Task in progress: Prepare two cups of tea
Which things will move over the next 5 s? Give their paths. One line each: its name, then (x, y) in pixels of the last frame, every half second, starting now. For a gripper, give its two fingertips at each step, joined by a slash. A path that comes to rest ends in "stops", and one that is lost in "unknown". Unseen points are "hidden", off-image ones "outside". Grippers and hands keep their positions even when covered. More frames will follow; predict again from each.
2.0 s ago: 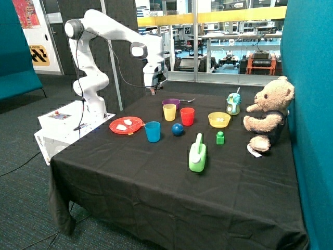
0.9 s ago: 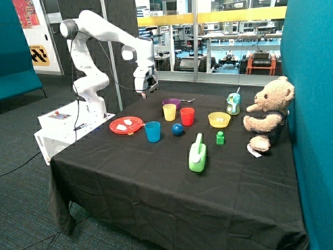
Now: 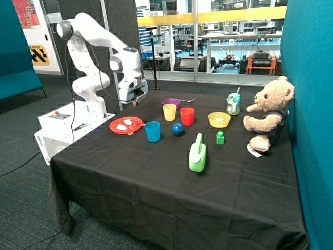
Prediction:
gripper: (136, 106)/(137, 106) (134, 111)/(137, 109) (129, 116)/(134, 113) (125, 120)/(130, 117) (122, 123)/(125, 121) (120, 124)/(123, 122) (121, 126)/(125, 123) (120, 127)/(125, 124) (117, 128)/(122, 125) stops

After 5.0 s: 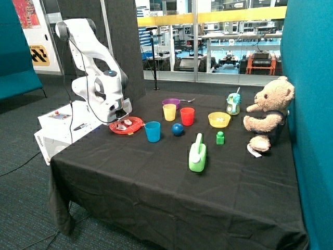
white tea bag: (121, 127) (122, 127) (122, 128) (123, 128) (122, 127) (125, 123) (133, 117) (140, 112) (146, 109) (152, 106) (154, 109)
gripper: (117, 127)/(122, 124) (119, 128)/(124, 125) (121, 130)/(125, 127) (122, 129)/(124, 128) (122, 128)/(123, 128) (125, 124)/(125, 124) (135, 117)/(135, 117) (142, 113)/(142, 113) (148, 109)/(148, 108) (153, 107)/(153, 106) (154, 110)/(155, 110)

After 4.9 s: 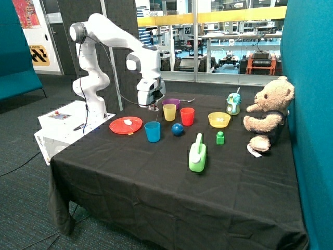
white tea bag: (153, 108) (157, 111) (158, 114) (155, 117) (154, 119) (152, 121) (151, 122) (150, 122) (150, 125) hidden hidden
gripper: (154, 109)/(154, 109) (157, 112)/(157, 112) (158, 115)/(158, 114) (155, 118)/(156, 117) (153, 120)/(153, 119) (152, 122)/(152, 121) (151, 122)/(151, 122) (149, 122)/(150, 121) (149, 123)/(151, 121) (149, 122)/(154, 119) (150, 117)/(155, 114)

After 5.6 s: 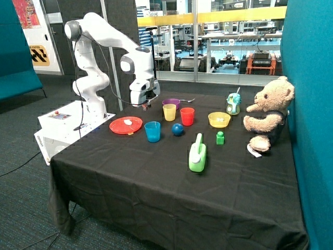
gripper: (146, 109)/(149, 108) (141, 107)/(145, 105) (131, 109)/(136, 107) (125, 114)/(132, 111) (122, 118)/(129, 115) (124, 121)/(130, 118) (124, 123)/(130, 120) stops

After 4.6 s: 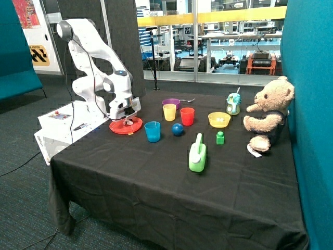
white tea bag: (129, 122) (129, 122) (129, 122) (132, 119) (138, 114) (144, 110) (151, 106) (158, 104) (165, 102) (170, 100) (172, 102)
gripper: (126, 124)/(130, 122) (127, 123)/(129, 123) (127, 123)/(128, 123) (130, 119)/(131, 119) (136, 115)/(137, 115) (143, 111)/(143, 111) (149, 107)/(149, 107) (156, 104)/(156, 104) (165, 102)/(165, 102) (170, 101)/(170, 101) (171, 102)/(172, 102)

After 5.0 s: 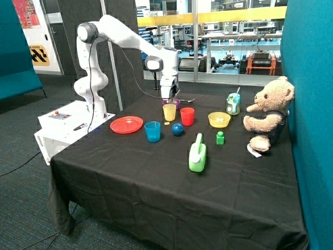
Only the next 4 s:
gripper: (171, 102)/(172, 102) (171, 104)/(171, 104) (170, 105)/(170, 105) (170, 105)/(170, 104) (169, 105)/(170, 104) (168, 106)/(171, 103) (167, 104)/(170, 101) (165, 101)/(168, 98) (163, 100)/(166, 97)

